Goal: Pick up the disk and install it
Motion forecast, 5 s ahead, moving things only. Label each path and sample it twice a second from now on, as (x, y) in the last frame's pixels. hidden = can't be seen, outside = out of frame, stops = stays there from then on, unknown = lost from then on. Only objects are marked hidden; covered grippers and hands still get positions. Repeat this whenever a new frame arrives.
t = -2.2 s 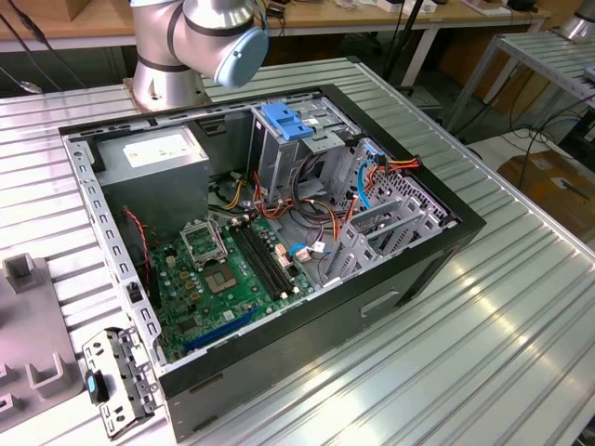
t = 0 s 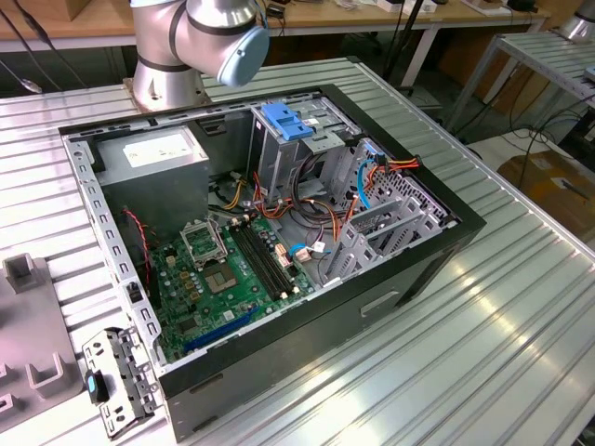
hard disk in blue caddy: hidden hidden hidden hidden hidden hidden hidden (14, 119) (23, 102) (32, 85) (36, 83)

